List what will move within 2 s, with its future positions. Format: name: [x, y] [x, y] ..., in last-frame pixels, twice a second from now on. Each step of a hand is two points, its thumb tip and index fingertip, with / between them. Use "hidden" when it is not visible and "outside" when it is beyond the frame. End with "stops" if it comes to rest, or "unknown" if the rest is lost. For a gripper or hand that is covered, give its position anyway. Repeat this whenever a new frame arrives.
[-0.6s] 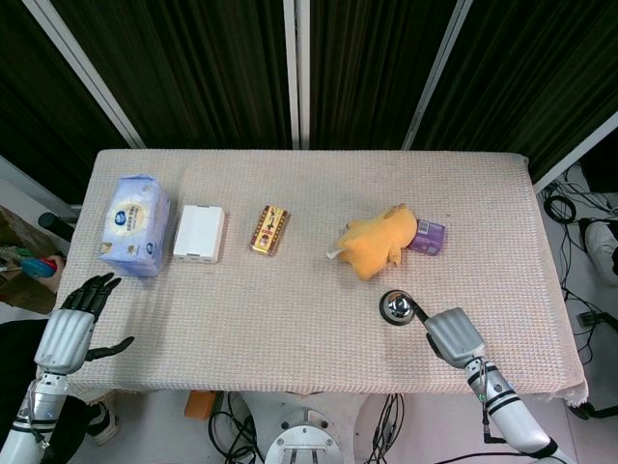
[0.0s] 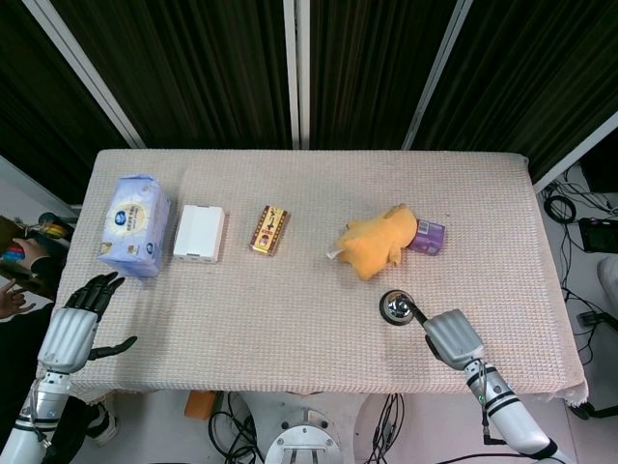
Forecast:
human hand on the left: [14, 279]/[27, 289] [22, 281]/[33, 288] [51, 278]/[60, 281] outside outside
human hand on the right: [16, 261]/[13, 239] outside outside outside [34, 248]/[48, 236]

